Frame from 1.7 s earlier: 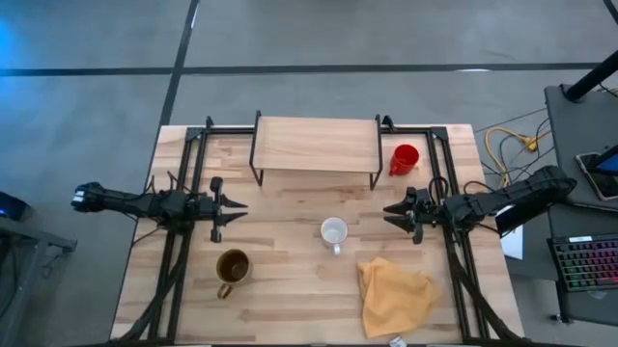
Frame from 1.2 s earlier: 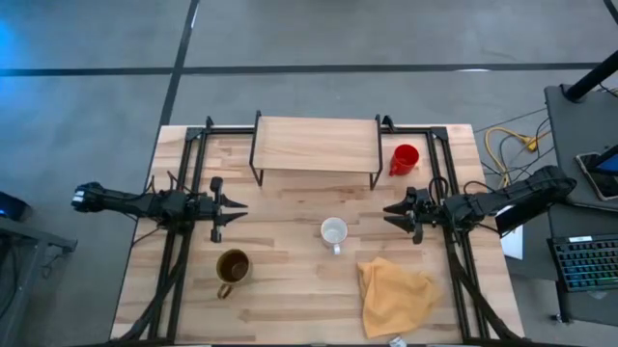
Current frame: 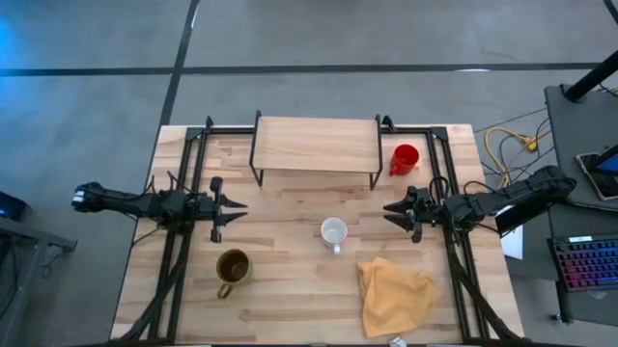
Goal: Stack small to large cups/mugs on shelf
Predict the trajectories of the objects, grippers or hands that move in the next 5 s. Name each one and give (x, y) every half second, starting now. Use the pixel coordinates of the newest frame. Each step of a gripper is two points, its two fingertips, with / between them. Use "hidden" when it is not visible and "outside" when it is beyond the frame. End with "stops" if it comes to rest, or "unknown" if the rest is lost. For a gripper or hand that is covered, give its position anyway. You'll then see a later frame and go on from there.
robot's left gripper: (249, 209)/(249, 213) (249, 208)/(249, 213) (238, 192)/(236, 195) (234, 186)/(233, 188) (226, 221)/(227, 225) (206, 252)/(210, 253) (214, 266)/(218, 267) (214, 264)/(219, 265) (217, 261)/(222, 262) (219, 265)/(223, 267) (223, 264)/(223, 265)
robot's right gripper: (383, 215)/(383, 208) (383, 208)/(384, 201) (384, 207)/(384, 200) (384, 202)/(386, 196) (385, 201)/(386, 195) (385, 198)/(387, 192) (387, 193)/(389, 187) stops

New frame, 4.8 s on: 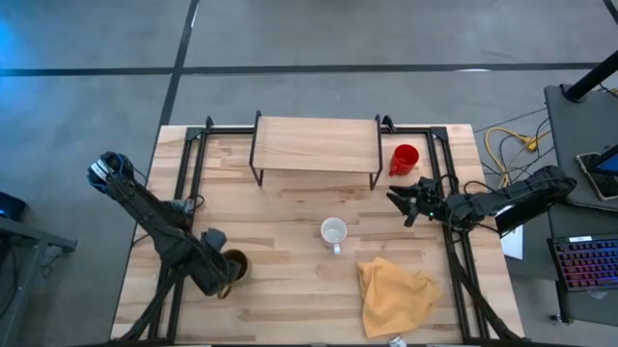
olive-brown mug: (234, 270) (239, 263) (260, 224) (275, 173) (282, 134) (280, 130) (277, 131) (273, 138) stops
robot's left gripper: (220, 264)/(224, 266) (225, 262)/(226, 263) (251, 216)/(251, 216) (268, 158)/(268, 158) (264, 128)/(265, 128) (263, 127)/(264, 126) (262, 128)/(262, 128) (255, 134)/(256, 134) (257, 136)/(258, 135) (261, 133)/(263, 132) (257, 136)/(260, 136)

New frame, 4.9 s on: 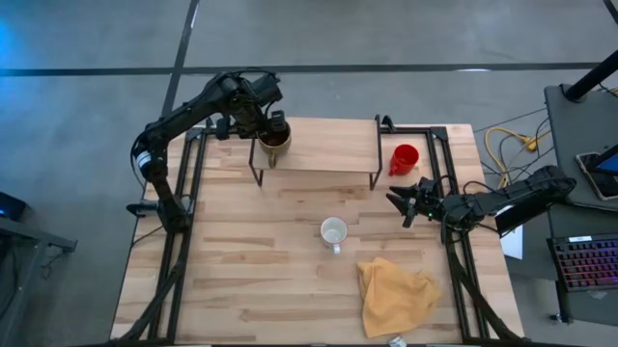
robot's left gripper: (258, 136)/(261, 135) (257, 135)/(260, 135) (263, 133)/(266, 133) (262, 134)/(266, 133) (259, 133)/(267, 131) (255, 145)/(262, 145) (263, 151)/(263, 151) (269, 154)/(269, 154) (268, 156)/(268, 156) (251, 148)/(251, 148) (288, 219)/(288, 219)

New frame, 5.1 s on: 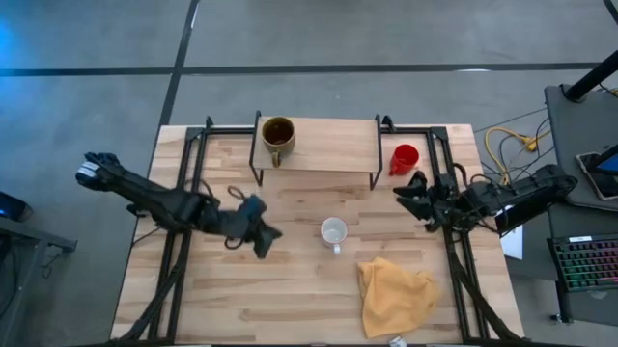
white mug: (334, 233) (334, 233) (334, 233) (334, 233) (334, 233) (334, 233) (334, 233) (334, 233) (334, 233) (334, 233) (338, 202)
robot's left gripper: (283, 231)/(283, 231) (276, 244)/(276, 244) (274, 246)/(274, 246) (273, 246)/(273, 246) (268, 248)/(268, 248) (264, 252)/(264, 252) (259, 250)/(259, 250) stops
robot's right gripper: (396, 198)/(394, 190) (388, 198)/(385, 191) (356, 205)/(354, 199) (359, 210)/(366, 204) (348, 228)/(360, 221) (342, 234)/(357, 232) (339, 233)/(352, 232) (341, 226)/(348, 225) (343, 227)/(345, 227) (345, 228)/(345, 228) (350, 194)/(351, 194)

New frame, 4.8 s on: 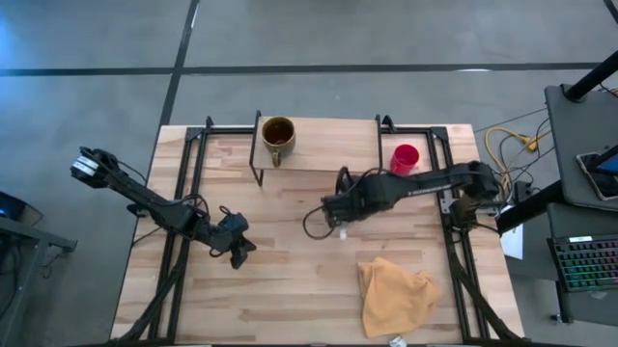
white mug: (342, 217) (333, 179) (328, 152) (326, 140) stops
robot's right gripper: (351, 210)/(352, 210) (343, 171)/(343, 171) (339, 147)/(339, 147) (338, 134)/(338, 134) (333, 133)/(334, 133) (334, 134)/(337, 133) (334, 127)/(340, 126) (362, 133)/(369, 130) (401, 178)/(409, 177) (414, 168)/(423, 174) (412, 159)/(419, 166)

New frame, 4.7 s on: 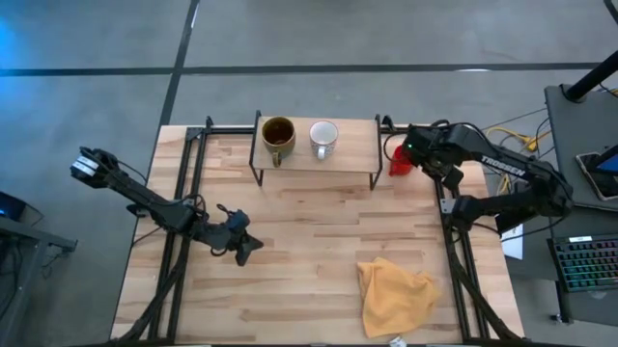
red mug: (404, 159) (404, 159) (404, 159) (405, 160) (406, 161) (406, 162) (407, 150) (381, 140) (369, 140) (363, 141) (356, 143)
robot's right gripper: (417, 166)/(426, 172) (414, 162)/(421, 168) (411, 162)/(418, 167) (412, 163)/(416, 166) (416, 165)/(416, 166) (415, 162)/(416, 162) (426, 147)/(427, 147) (395, 136)/(396, 136) (376, 128)/(377, 128) (374, 133)/(375, 133) (368, 135)/(369, 135)

